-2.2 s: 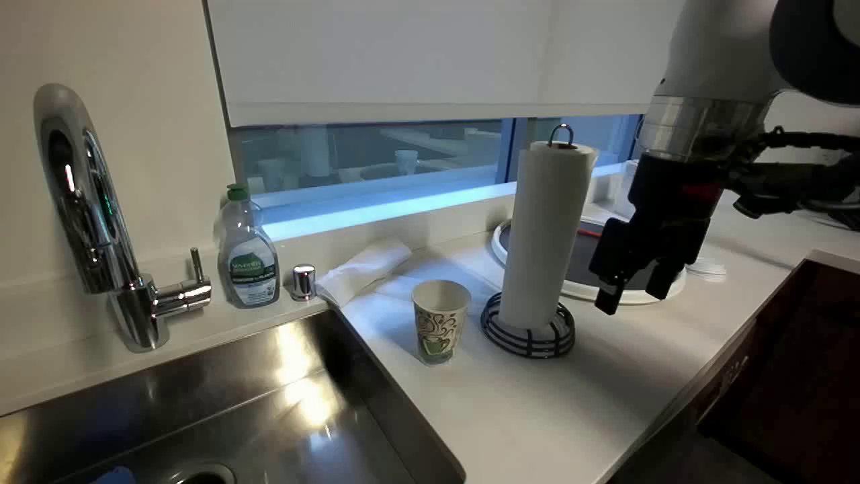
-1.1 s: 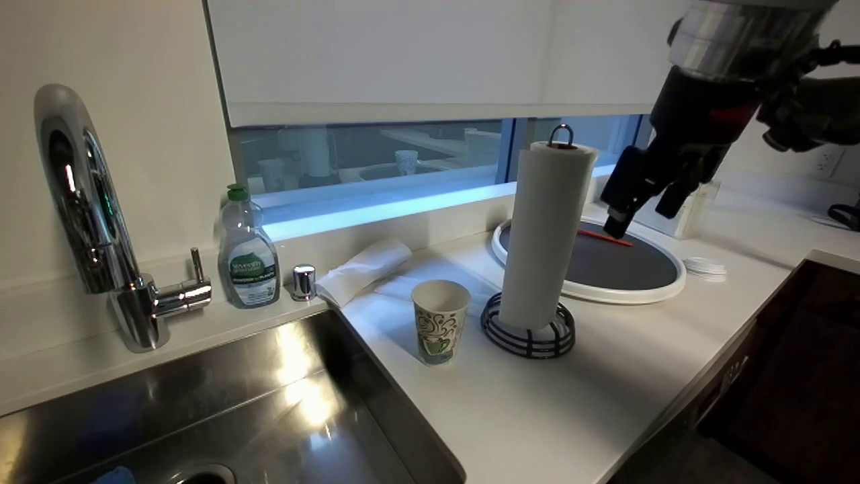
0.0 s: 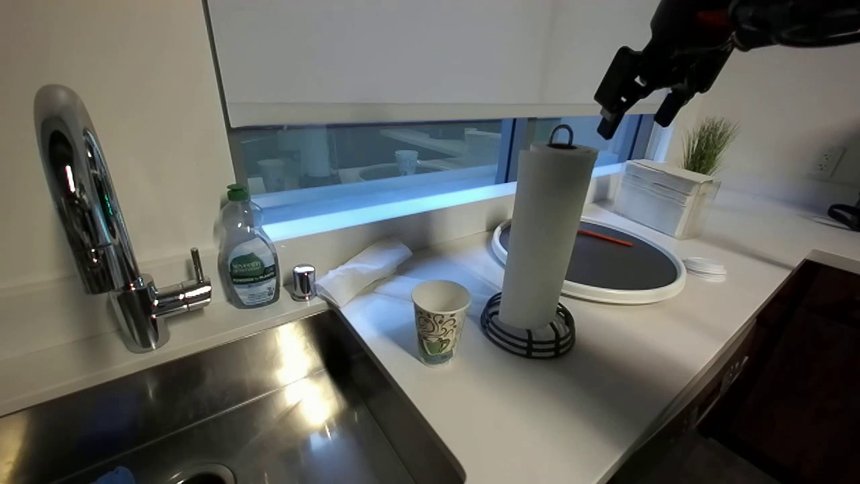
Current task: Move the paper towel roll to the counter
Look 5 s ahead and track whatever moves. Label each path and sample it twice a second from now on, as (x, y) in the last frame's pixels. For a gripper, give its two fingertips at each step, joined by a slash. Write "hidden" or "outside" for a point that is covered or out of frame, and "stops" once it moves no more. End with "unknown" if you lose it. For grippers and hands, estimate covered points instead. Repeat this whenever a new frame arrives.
gripper: (658, 122)/(606, 135) (625, 127)/(572, 130) (617, 137)/(564, 136) (619, 144)/(566, 143) (607, 150)/(555, 146) (591, 158)/(559, 156) (577, 158)/(566, 157) stops

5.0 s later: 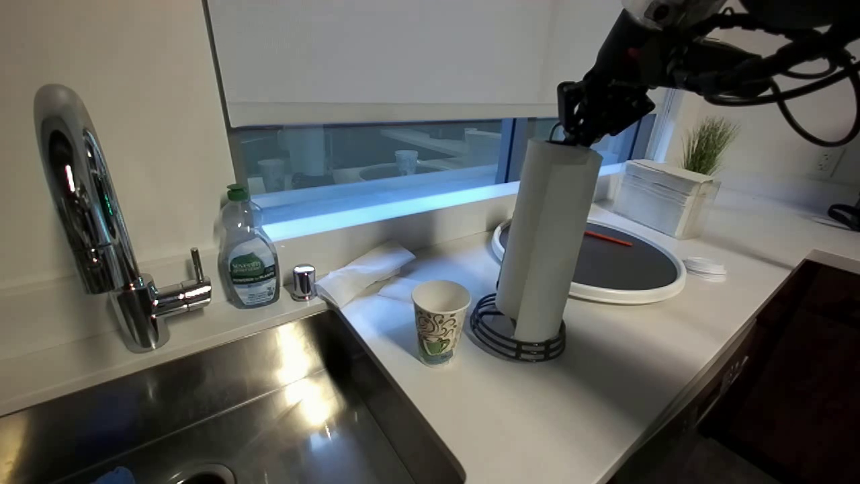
gripper: (575, 153)/(565, 153) (581, 152)/(563, 152) (577, 146)/(570, 146) (579, 142)/(571, 141) (587, 136)/(579, 136) (599, 145)/(577, 145) (622, 126)/(570, 125) (623, 132)/(573, 133) (603, 139)/(562, 141) (589, 147)/(551, 152) (580, 147)/(543, 149)

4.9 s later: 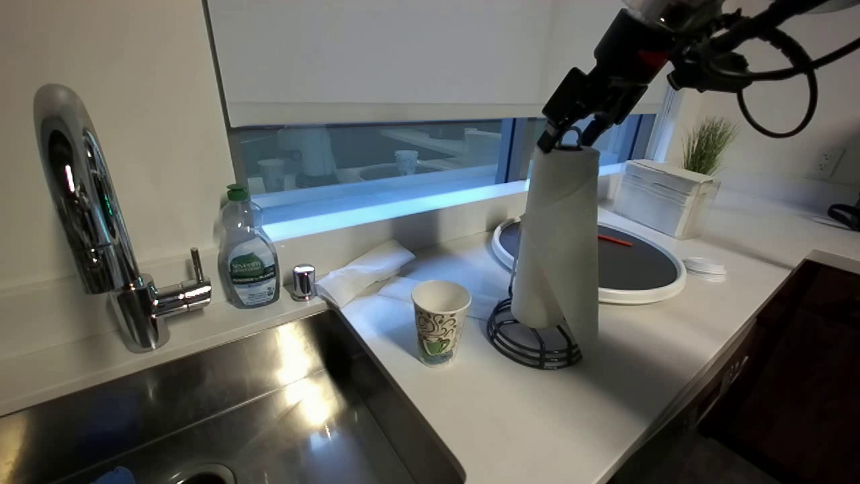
white paper towel roll: (555, 239) (557, 240) (559, 241) (557, 240) (555, 239) (558, 233) (560, 214) (567, 178) (578, 131) (588, 90) (591, 55)
gripper: (580, 146)/(543, 150) (577, 149)/(542, 146) (571, 159)/(538, 155) (559, 167)/(534, 166) (552, 167)/(533, 168) (553, 160)/(538, 161) (561, 137)/(546, 137) (570, 98)/(553, 96) (592, 36)/(571, 31) outside outside

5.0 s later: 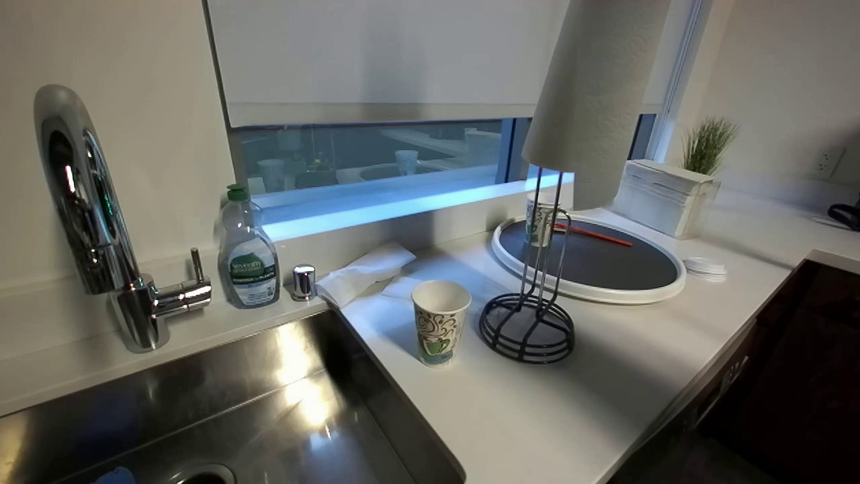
white paper towel roll: (591, 55) (595, 21) (602, 10) (630, 37) (682, 66) (707, 131) (711, 217) (718, 260) (711, 260) (694, 254) (693, 260)
gripper: outside outside outside outside outside (778, 65)/(757, 47) (757, 166)/(734, 151) (761, 196)/(736, 185) (747, 195)/(722, 185) (732, 193)/(699, 180) (749, 182)/(692, 159)

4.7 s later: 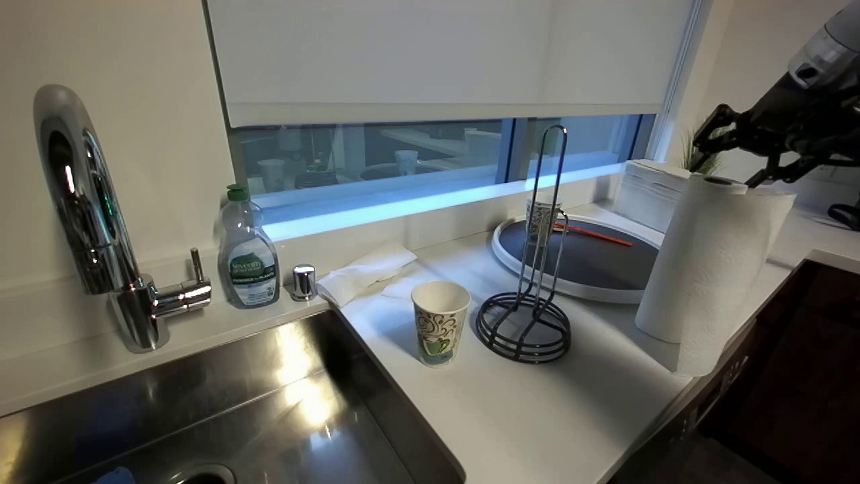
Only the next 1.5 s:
gripper: (741, 189)/(694, 171) (751, 179)/(694, 157) (790, 156)/(725, 135) (817, 134)/(748, 114)

